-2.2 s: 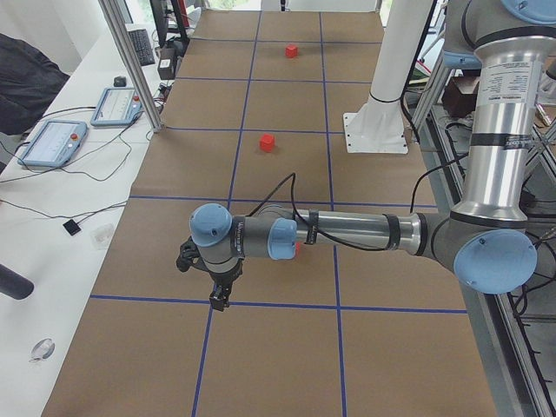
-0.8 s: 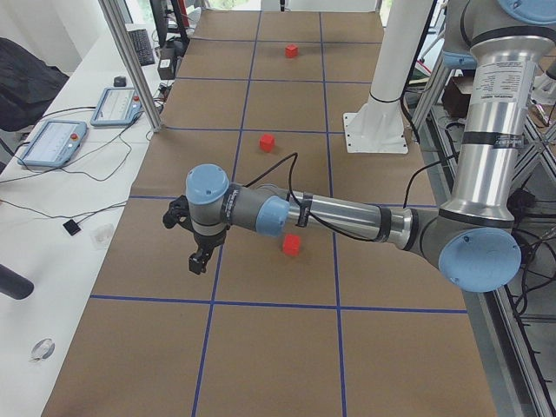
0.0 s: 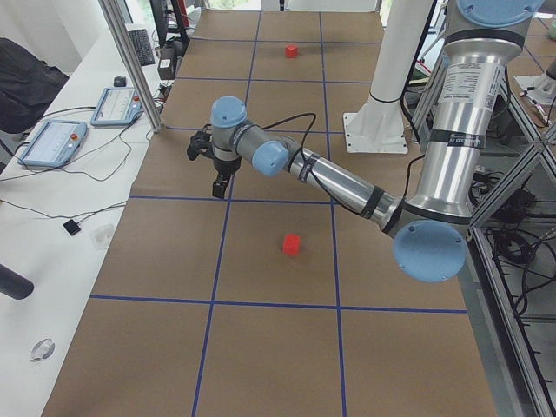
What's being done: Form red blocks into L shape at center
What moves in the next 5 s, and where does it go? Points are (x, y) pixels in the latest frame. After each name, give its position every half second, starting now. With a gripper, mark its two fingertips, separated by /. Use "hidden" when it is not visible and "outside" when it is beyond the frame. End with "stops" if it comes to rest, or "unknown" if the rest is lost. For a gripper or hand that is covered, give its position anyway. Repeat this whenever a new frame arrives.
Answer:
red block: hidden hidden hidden (267, 142) (267, 142) (267, 142) (267, 142) (267, 142) (267, 139) (263, 129) (258, 119)
robot's left gripper: (222, 196)/(232, 174) (245, 160)/(252, 142) (256, 145)/(261, 130) (257, 141)/(261, 127) (259, 143)/(264, 129) (259, 145)/(264, 131) (263, 144)/(268, 130) (264, 148)/(269, 135) (265, 143)/(267, 135) (261, 130)/(263, 121) (256, 122)/(256, 115)

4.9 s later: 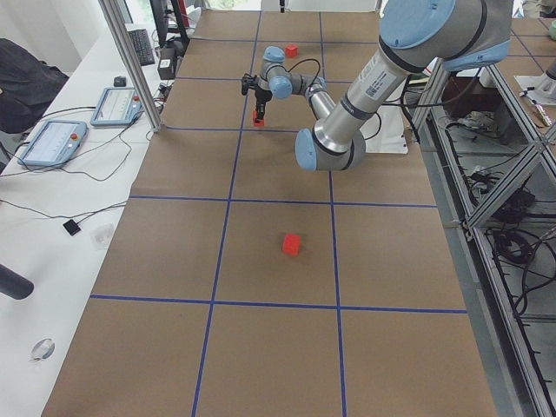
robot's left gripper: (257, 123)/(257, 115) (254, 123)/(255, 116) (254, 126)/(255, 119) (254, 129)/(254, 122) (253, 130)/(254, 120) (245, 120)/(246, 107) (234, 118)/(235, 103) (227, 127)/(227, 110) (228, 133)/(227, 115) stops
robot's right gripper: (282, 11)/(282, 5) (282, 11)/(282, 5) (282, 11)/(282, 5) (282, 11)/(282, 5) (281, 11)/(281, 5) (276, 10)/(275, 4) (274, 22)/(270, 16) (282, 33)/(275, 28) (287, 42)/(279, 37) (290, 47)/(282, 41) (294, 49)/(286, 44)

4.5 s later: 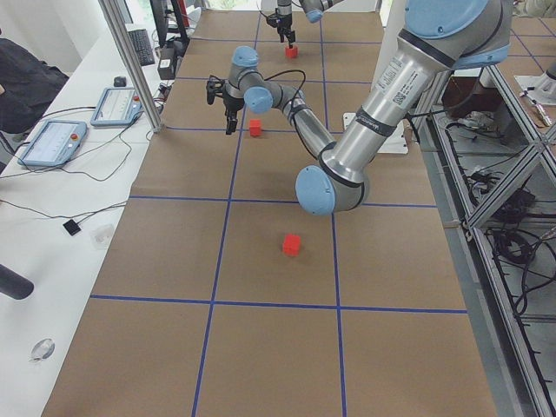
red block: (291, 51) (291, 51) (291, 51) (290, 51) (287, 49) (283, 51) (278, 67) (275, 86) (271, 107) (269, 118) (266, 122)
robot's left gripper: (228, 134)/(227, 117) (229, 135)/(228, 118) (229, 135)/(228, 118) (230, 138)/(229, 121) (229, 138)/(229, 121) (226, 152)/(228, 135) (219, 180)/(224, 162) (213, 197)/(221, 178) (212, 203)/(219, 184) stops
robot's right gripper: (290, 47)/(282, 41) (294, 49)/(286, 44) (296, 51)/(288, 45) (296, 51)/(289, 45) (293, 51)/(288, 47) (285, 48)/(281, 45) (278, 60)/(275, 57) (283, 93)/(281, 88) (277, 113)/(277, 106) (271, 125)/(271, 119) (269, 127)/(270, 120)

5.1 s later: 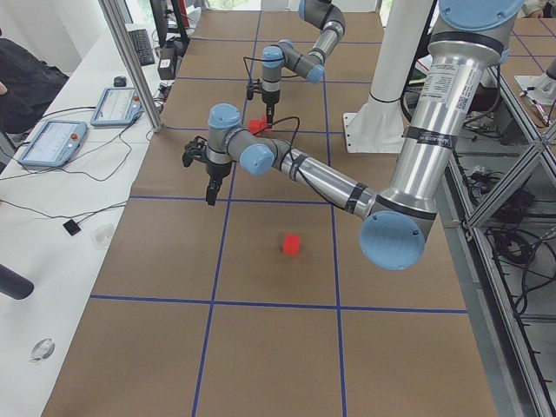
robot's left gripper: (211, 204)/(219, 185) (211, 205)/(219, 186) (211, 206)/(219, 187) (211, 206)/(218, 187) (211, 207)/(218, 188) (210, 207)/(218, 188) (218, 215)/(225, 194) (239, 232)/(244, 210) (262, 238)/(263, 215) (275, 246)/(276, 223) (282, 248)/(284, 226)
robot's right gripper: (269, 127)/(269, 121) (269, 128)/(269, 121) (269, 128)/(270, 121) (269, 128)/(269, 121) (268, 128)/(269, 120) (266, 127)/(267, 115) (256, 115)/(258, 105) (246, 94)/(248, 84) (243, 72)/(243, 63) (245, 68)/(244, 58) (245, 68)/(245, 58)

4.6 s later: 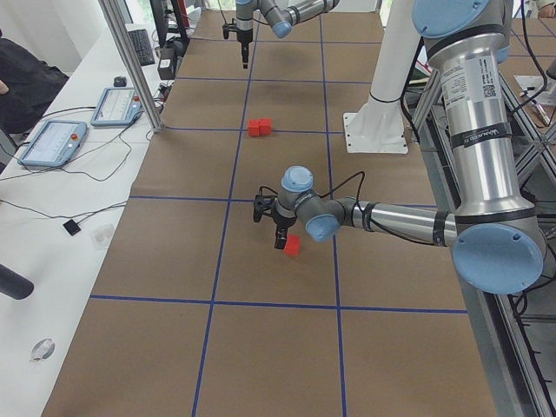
red block: (291, 244) (291, 244) (291, 244) (291, 244) (291, 244) (291, 245) (291, 243) (283, 225) (274, 206) (264, 186) (253, 165)
robot's left gripper: (277, 246)/(278, 224) (283, 249)/(285, 227) (288, 252)/(290, 231) (291, 254)/(293, 233) (289, 257)/(292, 236) (289, 256)/(291, 237) (288, 252)/(290, 238) (286, 242)/(288, 230) (275, 216)/(272, 204) (261, 184)/(252, 176) (253, 164)/(243, 159)

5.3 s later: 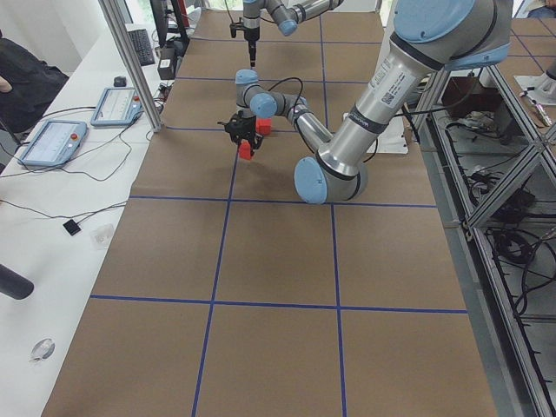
red block: (246, 151) (247, 142) (248, 136) (249, 136) (250, 136) stops
robot's left gripper: (252, 155)/(241, 152) (253, 145)/(241, 143) (254, 139)/(243, 138) (255, 139)/(244, 138) (257, 139)/(246, 138) (261, 139)/(250, 139) (260, 138)/(249, 138) stops

